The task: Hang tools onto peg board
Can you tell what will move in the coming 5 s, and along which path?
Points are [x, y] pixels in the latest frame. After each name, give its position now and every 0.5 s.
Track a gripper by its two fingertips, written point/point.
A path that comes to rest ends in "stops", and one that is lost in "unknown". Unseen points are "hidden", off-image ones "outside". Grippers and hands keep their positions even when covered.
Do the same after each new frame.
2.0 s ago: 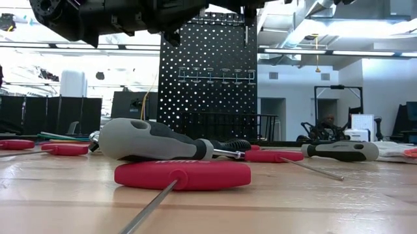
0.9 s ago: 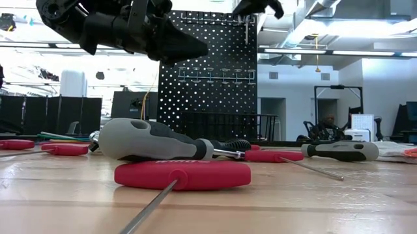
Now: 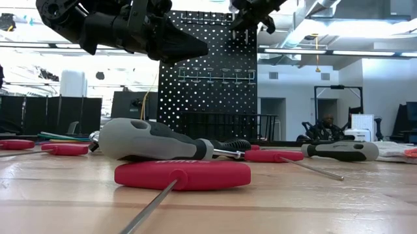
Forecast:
clear and red screwdriver: [233, 11] [233, 11] [235, 9] [238, 7] [236, 14] [236, 19] [236, 20] [236, 21] [236, 21] [236, 21] hidden
red T-handle hex key: [285, 160] [285, 160] [285, 160] [285, 160] [285, 160] [285, 160] [285, 160] [285, 160] [285, 160] [288, 160] [305, 161]
left gripper: [208, 51]/[207, 47] [208, 53]/[207, 48] [208, 54]/[206, 49] [207, 55]/[206, 49] [207, 55]/[206, 49] [207, 55]/[206, 49] [207, 55]/[206, 49] [204, 60]/[203, 55] [180, 83]/[181, 79] [147, 98]/[151, 93] [134, 103]/[140, 98]
right gripper: [229, 27]/[235, 29] [229, 27]/[235, 29] [231, 25]/[237, 27] [234, 23]/[240, 25] [233, 33]/[239, 34] [234, 41]/[241, 42] [237, 44]/[246, 45] [243, 38]/[251, 40] [258, 25]/[262, 34] [265, 45]/[265, 61] [241, 88]/[246, 99]

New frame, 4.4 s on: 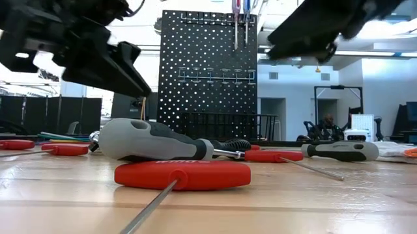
grey and black nut driver: [164, 142] [168, 142] [171, 143] [178, 122] [194, 44] [208, 8] [201, 5] [197, 3] [196, 4] [194, 8] [196, 9]
red T-handle hex key: [285, 160] [303, 161] [320, 162] [336, 163] [349, 163] stops
black ribbed screwdriver: [210, 147] [213, 147] [216, 148] [220, 148] [228, 150] [223, 150] stops
left gripper: [149, 97]/[152, 92] [136, 102]/[142, 98] [123, 107]/[131, 103] [114, 110]/[123, 106] [117, 105]/[126, 101] [152, 55]/[154, 51] [183, 39]/[182, 32] [203, 29]/[201, 22] [207, 34]/[206, 28] [205, 51]/[205, 46] [206, 56]/[205, 51]
right gripper: [268, 39]/[268, 56] [244, 83]/[248, 94] [220, 126]/[229, 132] [203, 138]/[214, 141] [204, 65]/[210, 69] [201, 0]/[208, 2] [199, 0]/[204, 1] [196, 0]/[201, 0] [192, 1]/[197, 2] [183, 4]/[192, 10] [188, 22]/[194, 28]

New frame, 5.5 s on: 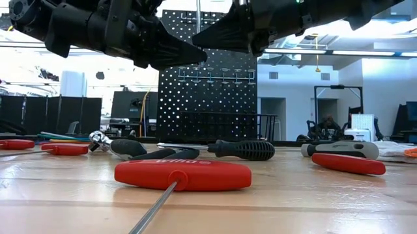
grey and black nut driver: [198, 10] [194, 10] [238, 63] [325, 146] [358, 159] [358, 159] [358, 159] [358, 159] [275, 116] [242, 57] [222, 7]
red T-handle hex key: [349, 163] [349, 163] [349, 163] [349, 163] hidden hidden hidden hidden [367, 162] stops
black ribbed screwdriver: [224, 150] [224, 150] [224, 150] [225, 150] [225, 150] [225, 150] [225, 150] [225, 150] [218, 149] [215, 149] [214, 149]
left gripper: [207, 60]/[206, 55] [202, 57]/[201, 53] [194, 62]/[193, 58] [190, 64]/[190, 60] [187, 74]/[187, 70] [186, 78]/[186, 74] [186, 79]/[186, 75] [186, 79]/[186, 75] [186, 79]/[186, 75] [190, 64]/[189, 59] [198, 46]/[195, 39]
right gripper: [192, 39]/[195, 44] [192, 33]/[194, 38] outside outside [242, 37]/[254, 40] [263, 105]/[294, 109] [286, 145]/[313, 151] [292, 160]/[312, 162] [276, 137]/[286, 138] [254, 65]/[261, 66] [229, 0]/[234, 0]

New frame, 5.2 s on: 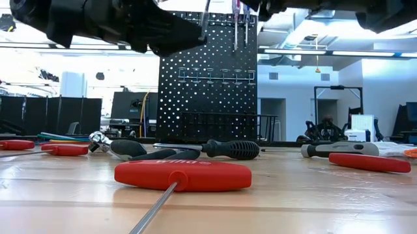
left gripper: [207, 42]/[201, 29] [207, 42]/[205, 34] [206, 39]/[204, 33] [202, 33]/[200, 28] [198, 28]/[196, 22] [199, 31]/[197, 25] [195, 49]/[194, 44] [208, 25]/[204, 14] [210, 13]/[207, 7] [211, 6]/[208, 2] [210, 5]/[208, 1]
right gripper: [213, 0]/[218, 0] [210, 0]/[215, 0] [199, 0]/[204, 2] [184, 1]/[188, 4] [169, 2]/[173, 7] [173, 6]/[177, 12] [220, 34]/[223, 40] [193, 60]/[198, 66] stops

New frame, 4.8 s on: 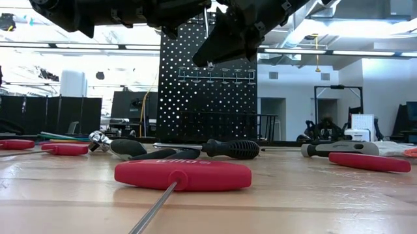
grey and black nut driver: [205, 10] [204, 9] [202, 9] [202, 10] hidden hidden hidden hidden [224, 14] stops
left gripper: [211, 5]/[208, 1] [209, 6]/[206, 2] [207, 7]/[204, 2] [202, 10]/[200, 4] [192, 16]/[189, 6] [182, 21]/[178, 8] [177, 24]/[172, 10] [177, 25]/[171, 11] stops
right gripper: [192, 60]/[197, 66] [196, 59]/[203, 66] [199, 57]/[208, 66] [199, 50]/[207, 59] [204, 36]/[211, 42] [209, 22]/[214, 26] [216, 21]/[222, 24] [221, 30]/[227, 32] [219, 40]/[224, 42] [216, 52]/[223, 54] [219, 52]/[227, 56]

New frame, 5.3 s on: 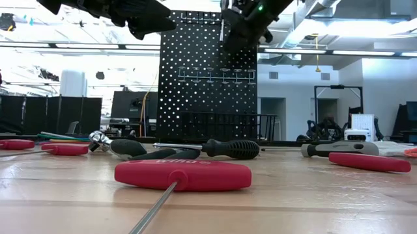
grey and black screwdriver: [328, 151] [328, 151] [328, 151] [328, 151] [328, 151] [328, 151] [328, 151] [327, 151] [304, 116] [248, 77] [237, 88]
left gripper: [176, 27]/[170, 13] [177, 24]/[171, 10] [175, 28]/[169, 14] [175, 28]/[169, 14] [170, 22]/[160, 7] [167, 17]/[154, 3] [167, 19]/[152, 3] [164, 23]/[147, 4] [166, 79]/[177, 72] [180, 99]/[194, 86] [185, 86]/[195, 70]
right gripper: [223, 47]/[231, 52] [210, 22]/[218, 24] [218, 47]/[225, 48] [216, 49]/[224, 53] [245, 35]/[250, 37] [330, 77]/[339, 86] [339, 119]/[352, 126] [349, 155]/[360, 152] [331, 124]/[343, 120] [268, 86]/[278, 92] [255, 95]/[271, 95]

